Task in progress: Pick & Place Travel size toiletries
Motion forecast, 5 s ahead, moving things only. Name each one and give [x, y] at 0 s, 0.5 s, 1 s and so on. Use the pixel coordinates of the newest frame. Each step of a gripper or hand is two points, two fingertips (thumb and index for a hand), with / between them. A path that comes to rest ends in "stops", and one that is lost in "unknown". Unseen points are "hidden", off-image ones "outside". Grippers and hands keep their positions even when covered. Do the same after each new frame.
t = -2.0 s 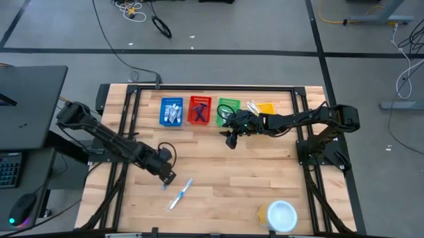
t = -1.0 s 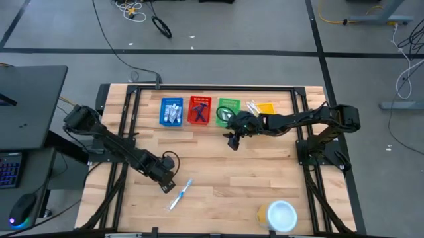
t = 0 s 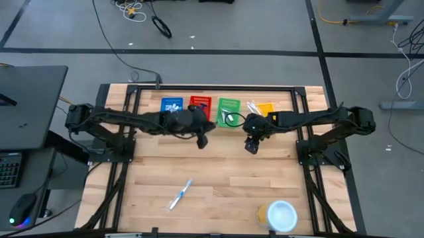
wrapped blue and white toothbrush: [180, 195] [180, 195] [180, 195] [180, 195] [180, 195] [180, 195] [180, 195] [180, 192] [179, 189] [179, 186] hidden
robot's left gripper: [214, 126]/[215, 128] [223, 113]/[224, 115] [225, 113]/[227, 116] [219, 115]/[222, 121] [183, 116]/[188, 123] [173, 140]/[176, 146] [174, 138]/[177, 144] stops
robot's right gripper: [246, 142]/[248, 136] [252, 143]/[256, 137] [252, 140]/[256, 133] [248, 139]/[252, 132] [228, 142]/[228, 134] [205, 169]/[203, 160] [191, 185]/[187, 177] [188, 186]/[184, 179] [188, 185]/[186, 180] [189, 182]/[187, 178] [204, 149]/[203, 145]

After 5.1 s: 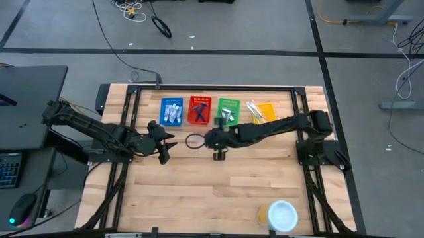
wrapped blue and white toothbrush: hidden [251, 114] [256, 114] [262, 114] [266, 114] stops
robot's right gripper: [208, 142]/[208, 137] [252, 119]/[256, 115] [270, 123]/[274, 120] [269, 124]/[273, 122] [269, 122]/[273, 119] [272, 120]/[277, 118] [269, 123]/[276, 119] [268, 116]/[275, 112] [262, 112]/[269, 108] [265, 113]/[270, 110] [267, 111]/[268, 110]

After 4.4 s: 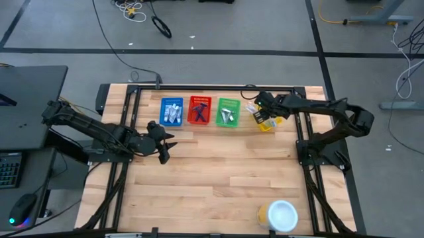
robot's left gripper: [174, 136]/[177, 143] [174, 136]/[177, 143] [174, 136]/[177, 143] [174, 137]/[177, 143] [174, 136]/[177, 142] [173, 134]/[175, 140] [161, 129]/[162, 137] [162, 142]/[161, 149] [162, 144]/[161, 149] [165, 146]/[164, 151] [165, 150]/[163, 155]
robot's right gripper: [265, 113]/[271, 109] [267, 111]/[268, 111] [266, 103]/[267, 103] [260, 108]/[261, 108] [260, 111]/[263, 108] [246, 108]/[251, 102] [240, 132]/[240, 132] [252, 139]/[252, 139] [264, 140]/[264, 140] stops

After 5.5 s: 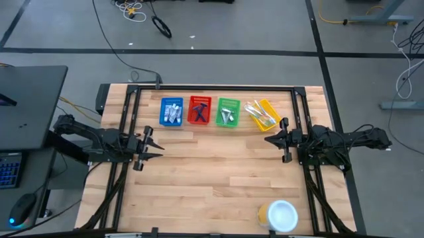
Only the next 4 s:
human hand: outside outside outside outside outside outside outside [15, 223]/[8, 206] [23, 220]/[16, 205]

